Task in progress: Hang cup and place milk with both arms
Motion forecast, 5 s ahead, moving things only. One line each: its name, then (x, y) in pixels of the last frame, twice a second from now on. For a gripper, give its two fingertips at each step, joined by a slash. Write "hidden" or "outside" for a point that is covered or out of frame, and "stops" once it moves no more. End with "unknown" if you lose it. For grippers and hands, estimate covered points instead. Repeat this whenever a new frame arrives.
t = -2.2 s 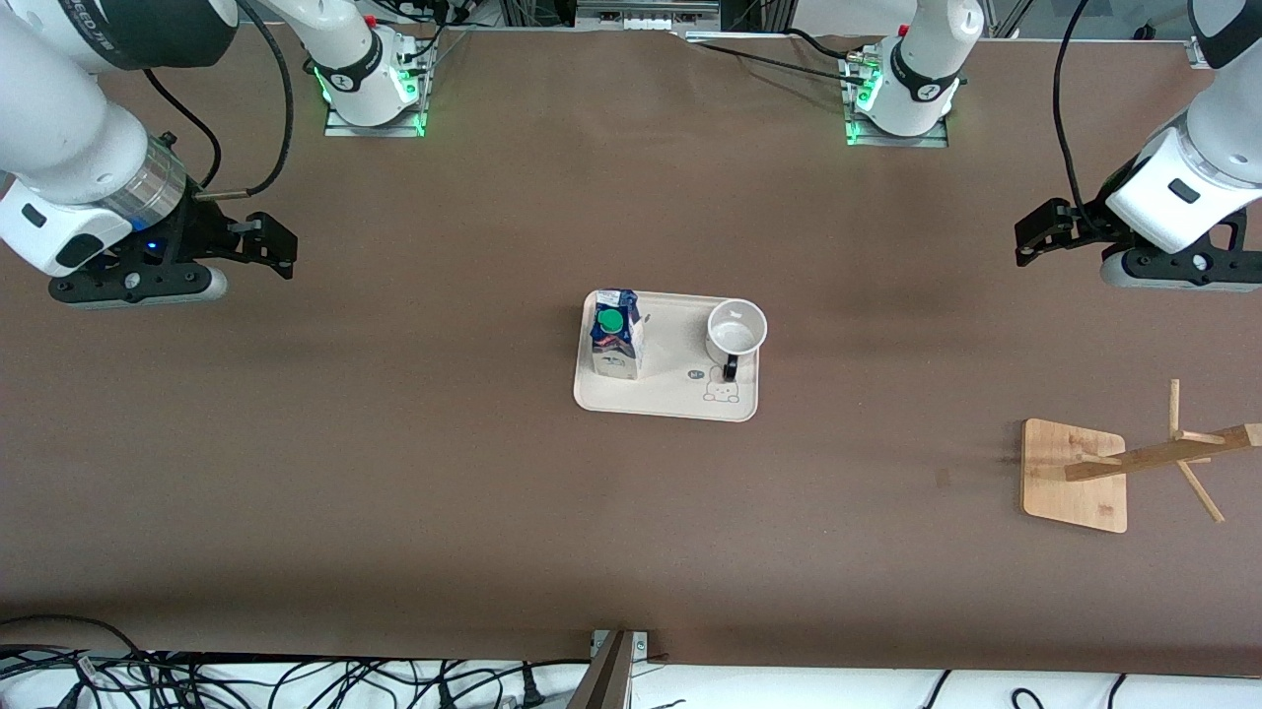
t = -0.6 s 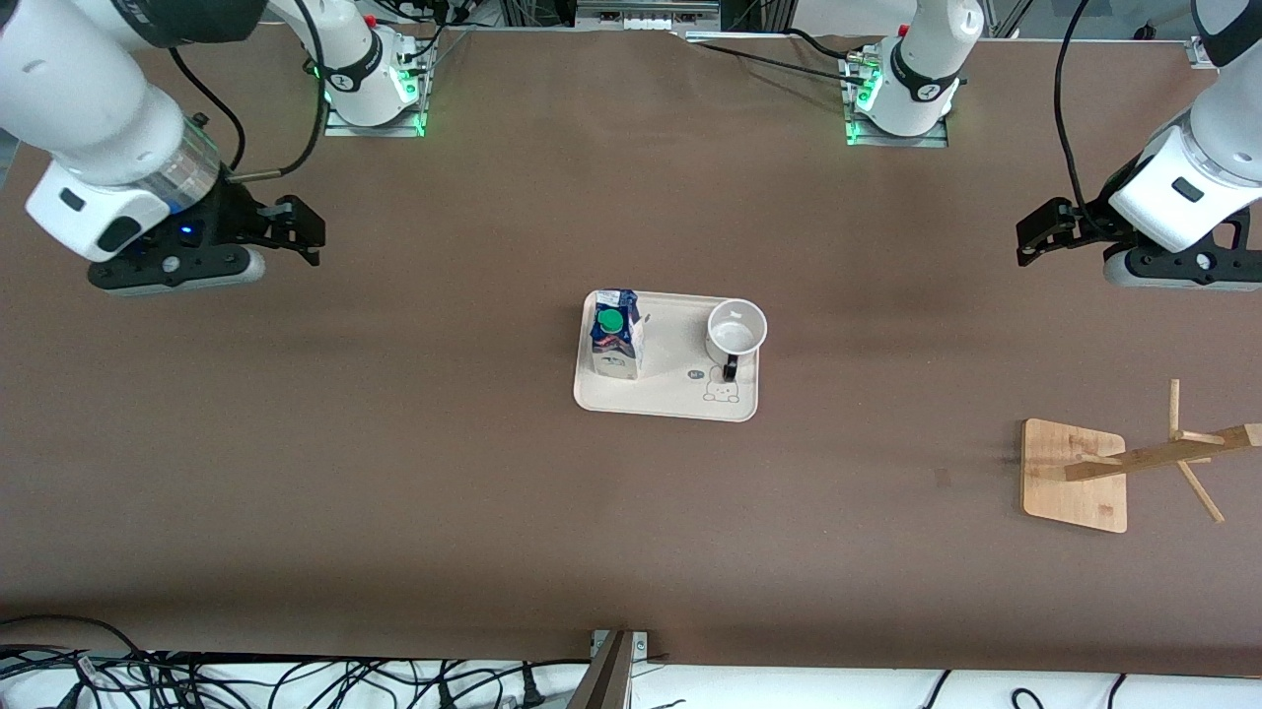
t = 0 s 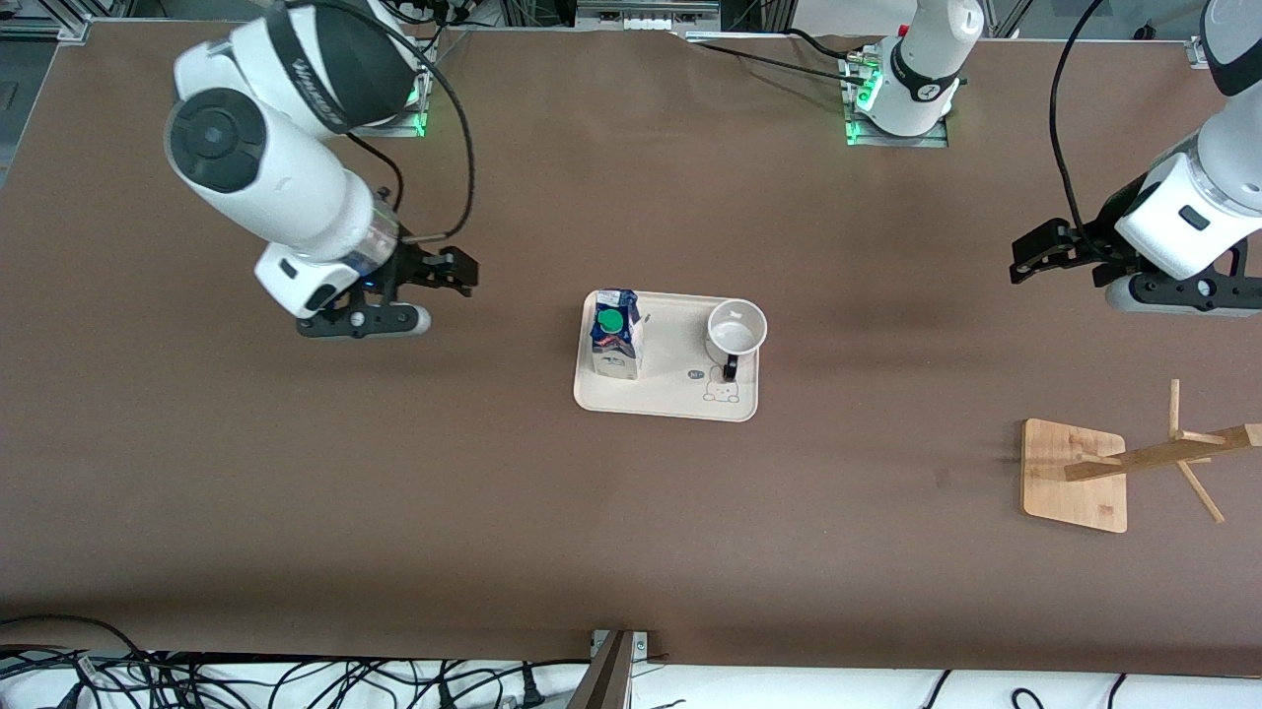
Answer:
blue and white milk carton: (615, 335) (615, 335) (615, 335) (596, 337) (561, 342) (514, 348) (412, 368) (377, 382) (373, 381) stops
white smiley mug: (735, 335) (735, 335) (735, 335) (734, 335) (732, 336) (730, 337) (730, 337) (730, 337) (730, 337) (730, 337) (773, 344)
robot's left gripper: (1015, 276)/(1091, 279) (1016, 288)/(1091, 291) (1004, 284)/(1077, 285) (1002, 293)/(1074, 294) (1002, 294)/(1074, 294) (986, 295)/(1056, 292) (930, 320)/(995, 301) (767, 306)/(830, 298) (688, 318)/(744, 321) (685, 320)/(721, 324) (699, 327)/(703, 327)
robot's right gripper: (398, 292)/(465, 289) (534, 301)/(595, 309) (576, 308)/(635, 318) (593, 314)/(638, 322) (584, 329)/(608, 332) (483, 327)/(511, 326) (346, 364)/(373, 360) (345, 381)/(370, 378) (340, 385)/(376, 381) (291, 372)/(355, 363) (239, 312)/(310, 300)

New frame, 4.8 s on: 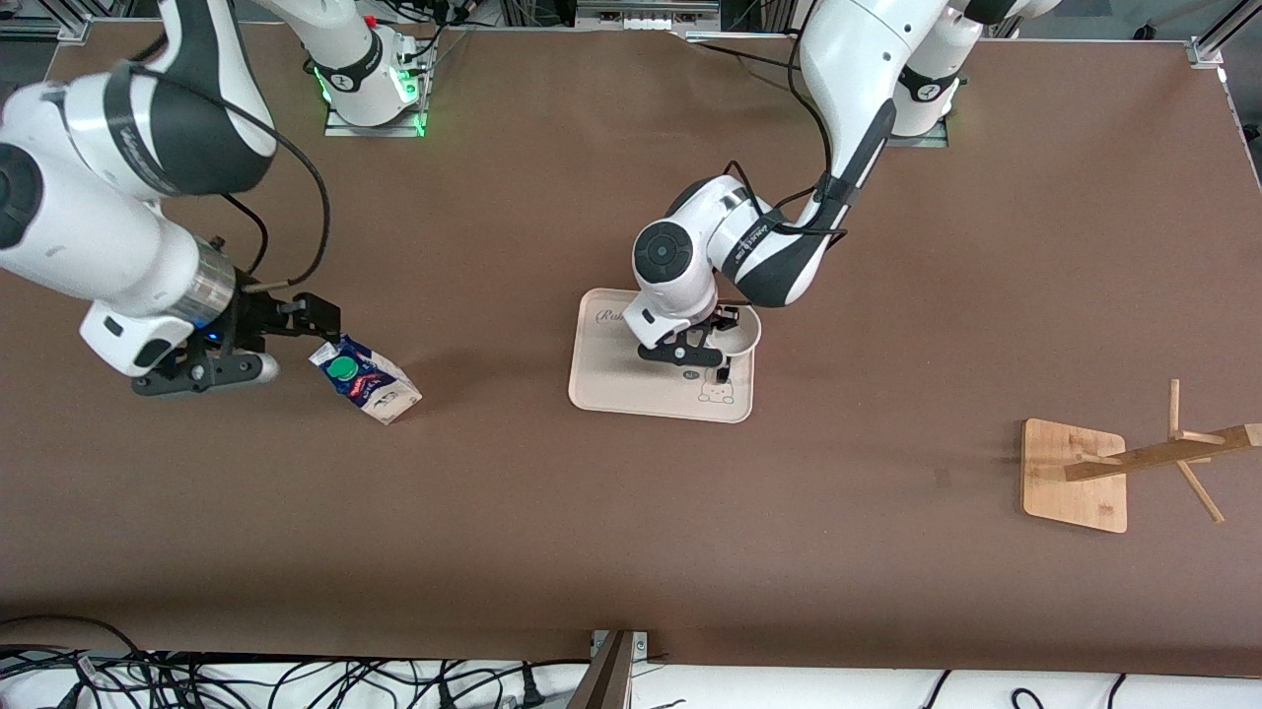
white smiley mug: (730, 337) (823, 352) (915, 367) (1008, 382) (1089, 394) (1125, 402) (1126, 407) (1139, 408) (1171, 403) (1179, 402) (1165, 460)
robot's left gripper: (695, 325)/(710, 326) (702, 333)/(706, 333) (793, 358)/(797, 357) (973, 357)/(978, 357) (1089, 369)/(1094, 370) (1092, 378)/(1096, 379) (1109, 381)/(1113, 382) (1119, 383)/(1124, 384) (1154, 379)/(1159, 380) (1163, 377)/(1169, 378) (1127, 360)/(1176, 370)
robot's right gripper: (265, 345)/(334, 334) (204, 281)/(279, 270) (183, 284)/(258, 275) (197, 291)/(270, 288) (202, 295)/(276, 291) (198, 296)/(273, 292) (189, 299)/(266, 294) (184, 309)/(262, 304) stops

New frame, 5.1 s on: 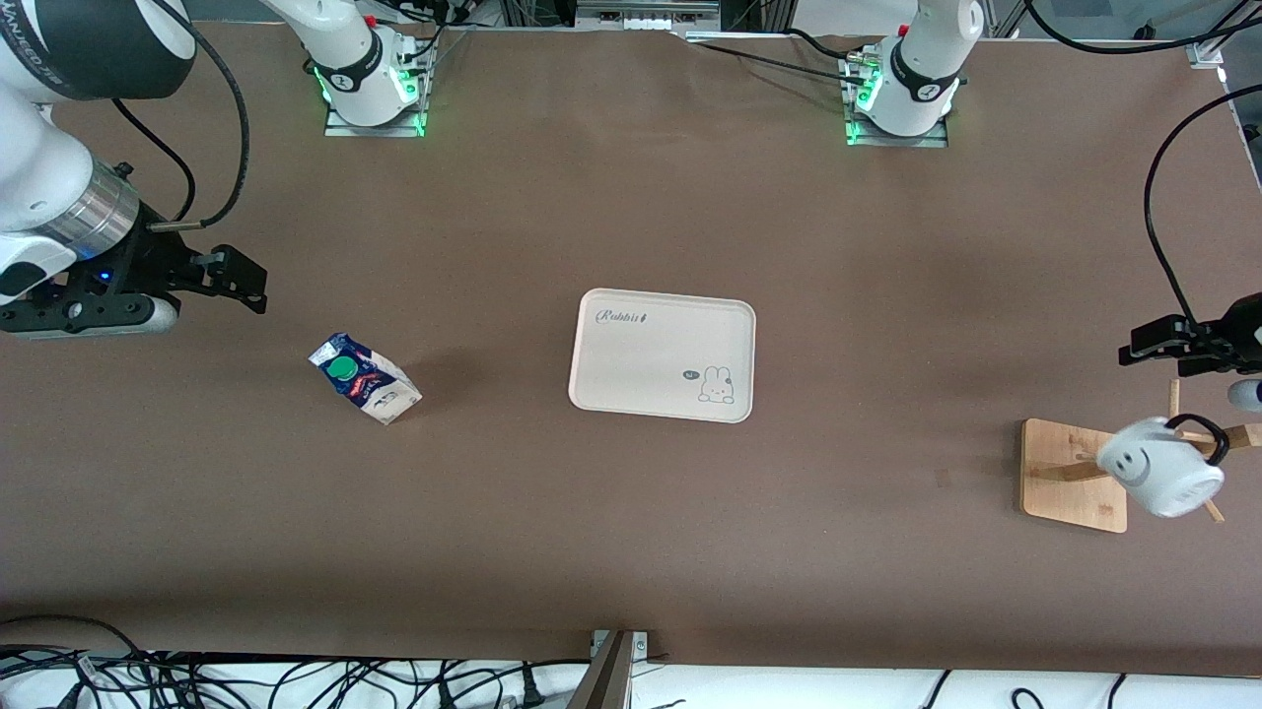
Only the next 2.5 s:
white smiley mug: (1163, 467) (1158, 459) (1154, 449) stops
robot's left gripper: (1123, 358)/(1176, 368) (1075, 319)/(1150, 340) (1060, 291)/(1139, 314) (1046, 254)/(1127, 269) stops

